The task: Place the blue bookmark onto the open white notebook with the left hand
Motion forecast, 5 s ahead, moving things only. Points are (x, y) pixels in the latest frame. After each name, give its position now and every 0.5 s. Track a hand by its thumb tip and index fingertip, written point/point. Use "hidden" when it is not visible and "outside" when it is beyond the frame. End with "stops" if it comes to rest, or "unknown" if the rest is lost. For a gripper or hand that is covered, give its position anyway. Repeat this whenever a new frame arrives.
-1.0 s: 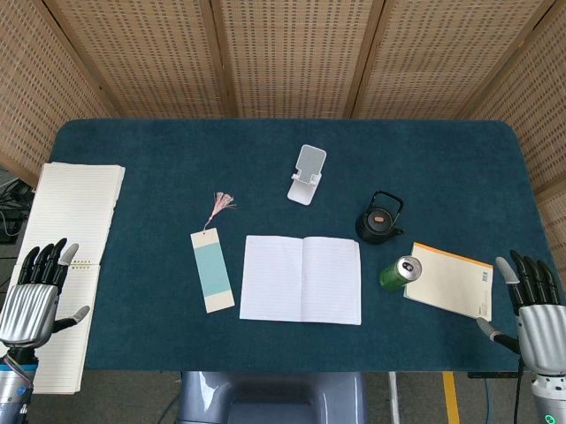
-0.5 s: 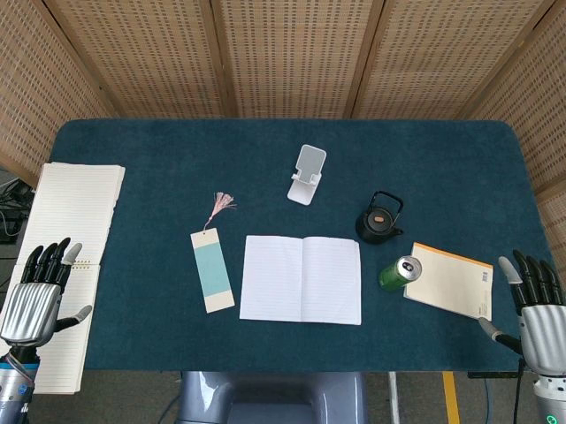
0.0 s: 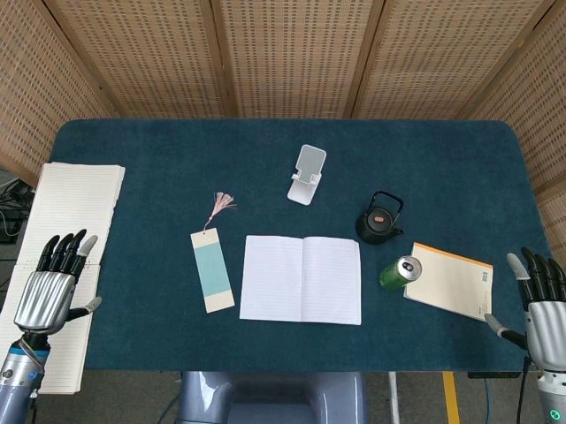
blue bookmark with pink tassel: (213, 268) (213, 268) (213, 268) (213, 268) (213, 268) (213, 268) (213, 268) (213, 268) (212, 269) (218, 264) (238, 258)
left robot hand: (100, 299)/(96, 237) (144, 279)/(172, 230) (164, 276)/(200, 247) (179, 278)/(214, 255) (190, 276)/(225, 255) (195, 279)/(228, 259) (199, 279)/(231, 261) (201, 278)/(232, 262) (200, 278)/(231, 263) (207, 274)/(238, 259) (226, 269)/(261, 257)
right robot hand: (486, 315)/(509, 255) (498, 311)/(524, 252) (507, 310)/(532, 251) (511, 309)/(537, 251) (513, 309)/(541, 251) (515, 308)/(543, 250) (515, 308)/(543, 250) (515, 308)/(543, 250) (514, 308)/(542, 250) (514, 308)/(542, 250) (518, 308)/(547, 250)

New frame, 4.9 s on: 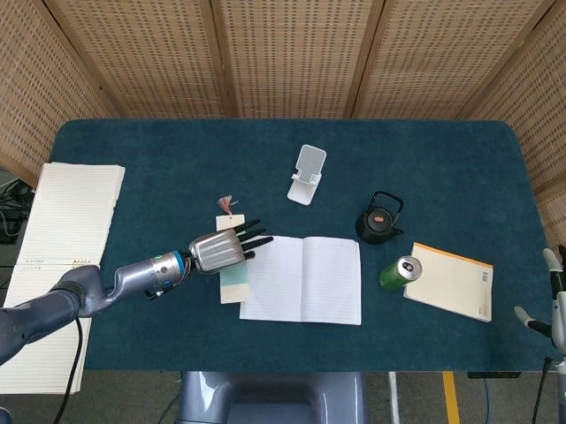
blue bookmark with pink tassel: (233, 256) (261, 264) (277, 271) (282, 274) (287, 276) stops
left robot hand: (220, 268)/(255, 255) (249, 273)/(285, 266) (266, 277)/(302, 273) (271, 280)/(307, 276) (274, 282)/(310, 277) (265, 278)/(302, 271) (259, 277)/(295, 269) (258, 280)/(291, 274) (257, 283)/(290, 278) (257, 284)/(290, 278) (259, 276)/(297, 262)
right robot hand: (516, 307)/(546, 250) (522, 308)/(555, 251) (526, 307)/(562, 251) (526, 308)/(562, 252) (524, 308)/(559, 252) (521, 308)/(553, 251) stops

